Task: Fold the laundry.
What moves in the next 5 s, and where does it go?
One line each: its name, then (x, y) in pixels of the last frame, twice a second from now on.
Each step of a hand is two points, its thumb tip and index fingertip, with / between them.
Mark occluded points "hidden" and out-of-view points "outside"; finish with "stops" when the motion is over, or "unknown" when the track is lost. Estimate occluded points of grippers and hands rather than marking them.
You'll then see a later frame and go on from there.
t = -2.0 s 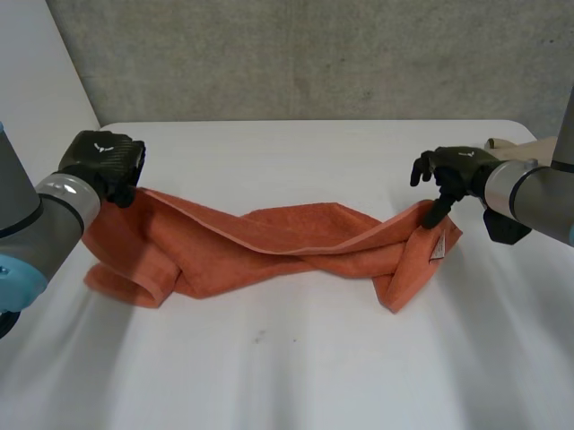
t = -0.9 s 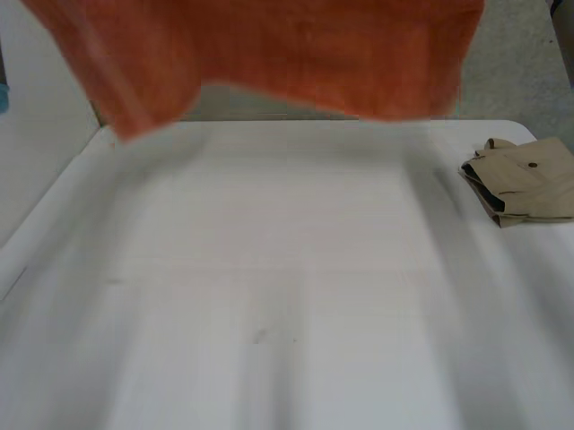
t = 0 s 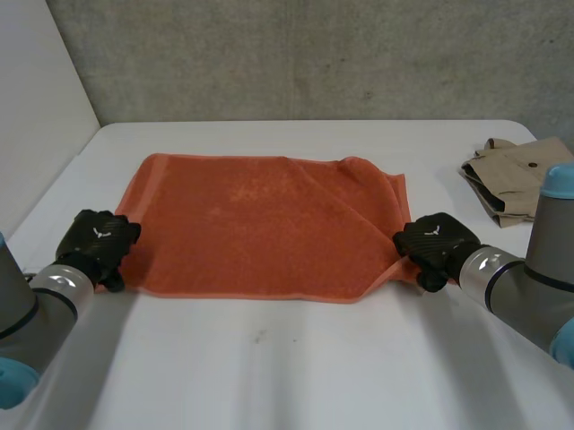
orange towel: (266, 228) (266, 228) (266, 228) (268, 222) (271, 180) (275, 112) (274, 31) (274, 207) (275, 230) (280, 241) (286, 252)
left black robot hand: (117, 287)/(129, 251) (109, 295)/(128, 248) (117, 305)/(136, 256) (111, 274)/(124, 246) outside outside outside (114, 219)/(117, 197) (96, 235)/(101, 212) (104, 230)/(111, 206) (111, 226)/(122, 200)
right black robot hand: (422, 281)/(400, 252) (422, 281)/(407, 250) (422, 282)/(406, 252) (424, 276)/(408, 247) outside outside outside (417, 248)/(394, 214) (434, 283)/(423, 228) (449, 257)/(433, 212) (465, 231)/(444, 197)

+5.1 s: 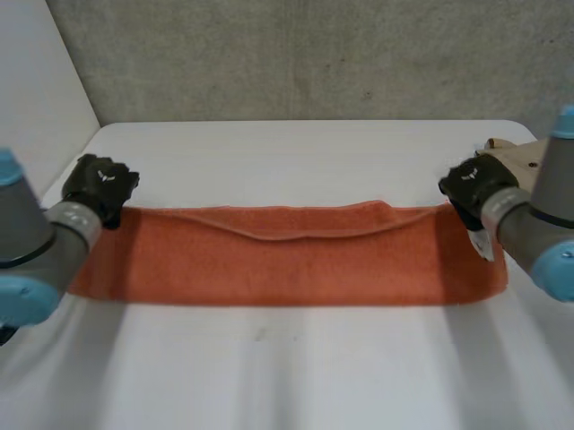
orange towel: (287, 254) (292, 249) (298, 245) (297, 244) (314, 247) (370, 261) (300, 253) (303, 256) (293, 258) (281, 260) (269, 262)
left black robot hand: (113, 225)/(124, 199) (127, 230)/(142, 181) (141, 236)/(160, 162) (145, 251)/(163, 176) (147, 264)/(164, 186) (143, 263)/(160, 183) (147, 254)/(164, 174) (212, 244)/(238, 163) (227, 258)/(249, 180) (228, 278)/(243, 204) (230, 298)/(238, 227)
right black robot hand: (468, 226)/(446, 193) (473, 240)/(449, 190) (478, 254)/(452, 186) (479, 262)/(463, 221) (480, 269)/(472, 249) outside (251, 265)/(224, 233) (363, 304)/(340, 252) (365, 306)/(343, 249) (338, 299)/(317, 240) (312, 293)/(292, 231)

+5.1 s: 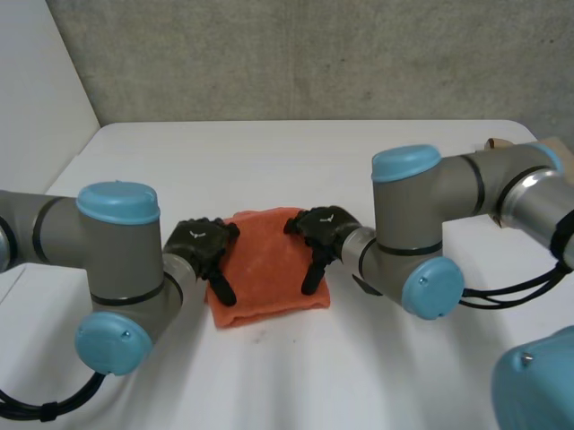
orange towel: (266, 262) (266, 262) (266, 262) (266, 262) (266, 262) (266, 262) (267, 260) (313, 212) (370, 153) (428, 94) (541, 167)
left black robot hand: (231, 302)/(237, 232) (190, 271)/(198, 186) (158, 224)/(164, 124) (134, 167)/(133, 50) (148, 192)/(148, 85) (157, 213)/(159, 114) (159, 218)/(162, 120) (158, 220)/(159, 124) (156, 221)/(155, 127) (154, 223)/(152, 131) (157, 233)/(154, 142)
right black robot hand: (307, 291)/(287, 229) (330, 296)/(310, 221) (379, 248)/(366, 157) (447, 165)/(445, 56) (382, 283)/(347, 206) (315, 312)/(285, 253) (306, 308)/(279, 260) (348, 250)/(325, 207) (400, 179)/(381, 140) (453, 107)/(437, 73) outside

